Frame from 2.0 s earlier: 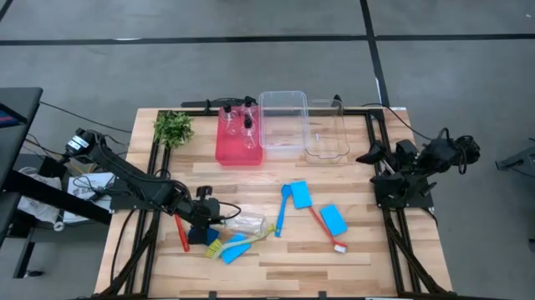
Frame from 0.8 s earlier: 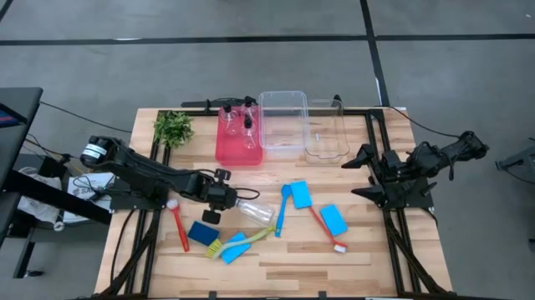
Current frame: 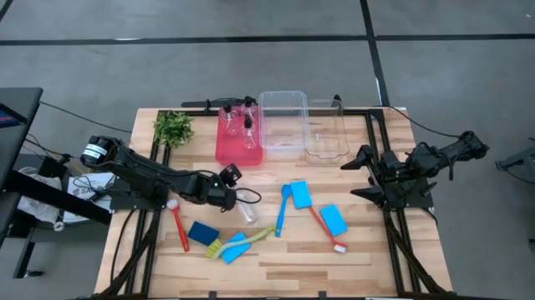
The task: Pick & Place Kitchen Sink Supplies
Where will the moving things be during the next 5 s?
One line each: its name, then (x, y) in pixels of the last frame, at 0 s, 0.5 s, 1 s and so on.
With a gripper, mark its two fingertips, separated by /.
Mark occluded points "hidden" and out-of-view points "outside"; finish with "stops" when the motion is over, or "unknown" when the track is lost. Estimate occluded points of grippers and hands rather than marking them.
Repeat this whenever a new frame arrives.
clear pump bottle: (246, 207) (254, 215) (259, 217) (280, 197) (274, 202) (270, 207) (268, 214) stops
left gripper: (237, 192)/(232, 197) (248, 196)/(242, 200) (254, 197)/(247, 201) (255, 193)/(246, 200) (253, 198)/(247, 205) (252, 203)/(249, 208) (255, 205)/(253, 209) (253, 201)/(253, 205) (249, 183)/(248, 185) (244, 162)/(243, 165) (242, 153)/(241, 155)
right gripper: (340, 168)/(349, 193) (340, 168)/(349, 193) (339, 171)/(348, 194) (338, 172)/(347, 195) (338, 173)/(346, 195) (338, 174)/(346, 196) (336, 175)/(344, 196) (333, 177)/(341, 198) (333, 175)/(340, 197) (333, 170)/(337, 192) (333, 166)/(333, 185)

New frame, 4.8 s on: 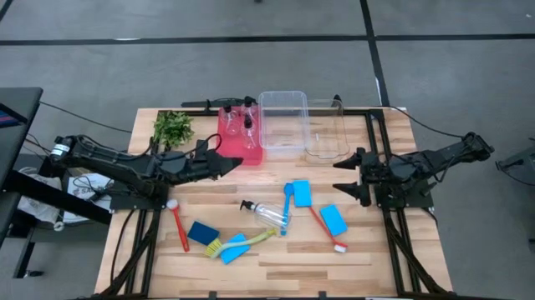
left gripper: (243, 158)/(242, 161) (239, 144)/(239, 146) (247, 139)/(248, 142) (267, 135)/(270, 139) (281, 133)/(283, 138) (284, 136)/(287, 144) (282, 135)/(286, 147) (275, 144)/(272, 158) (258, 172)/(245, 190) (258, 184)/(241, 203) (257, 189)/(242, 207)

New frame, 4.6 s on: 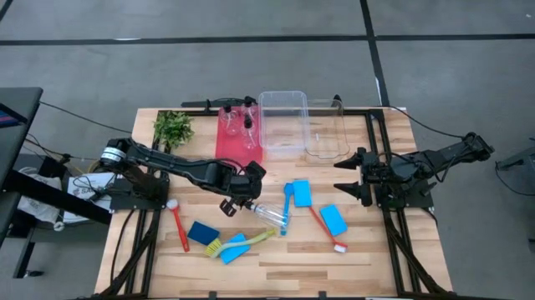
left gripper: (258, 186)/(242, 205) (257, 190)/(242, 208) (255, 194)/(243, 211) (254, 198)/(243, 213) (253, 199)/(244, 214) (254, 200)/(246, 213) (253, 201)/(247, 213) (255, 201)/(248, 217) (255, 202)/(249, 215) (255, 203)/(250, 212) (256, 203)/(251, 209)

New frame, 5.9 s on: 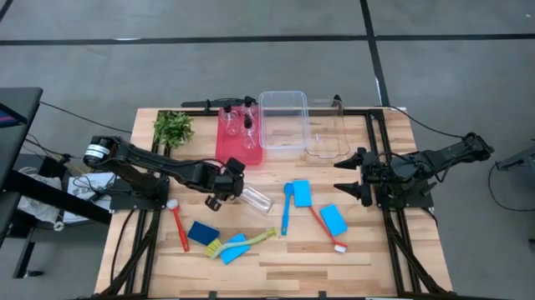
clear pump bottle: (252, 197) (246, 182) (239, 168) (229, 153) (226, 147) stops
left gripper: (239, 186)/(235, 192) (237, 170)/(232, 175) (234, 154)/(229, 159) (228, 144)/(222, 147) (225, 140)/(219, 142) stops

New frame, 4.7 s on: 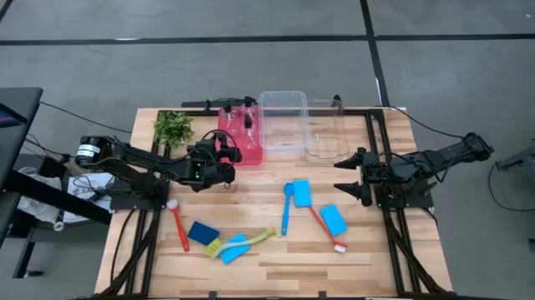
left gripper: (227, 139)/(221, 140) (227, 139)/(221, 140) (227, 139)/(219, 139) (229, 136)/(213, 134) (230, 137)/(212, 134) (230, 137)/(211, 134) (229, 137)/(211, 133) (227, 138)/(208, 133) (221, 140)/(203, 134) (220, 158)/(212, 148) (207, 161)/(204, 150)

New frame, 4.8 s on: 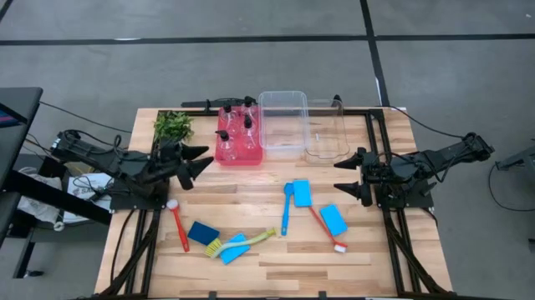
left gripper: (214, 157)/(209, 148) (196, 167)/(196, 152) (205, 180)/(206, 167) (210, 187)/(212, 175) stops
right gripper: (334, 166)/(334, 185) (334, 166)/(334, 185) (334, 163)/(333, 183) (336, 154)/(336, 174) (338, 136)/(338, 156) (317, 141)/(315, 160) (292, 170)/(294, 188) (299, 180)/(303, 198) (307, 191)/(312, 209) (311, 199)/(317, 217) (312, 205)/(314, 222)

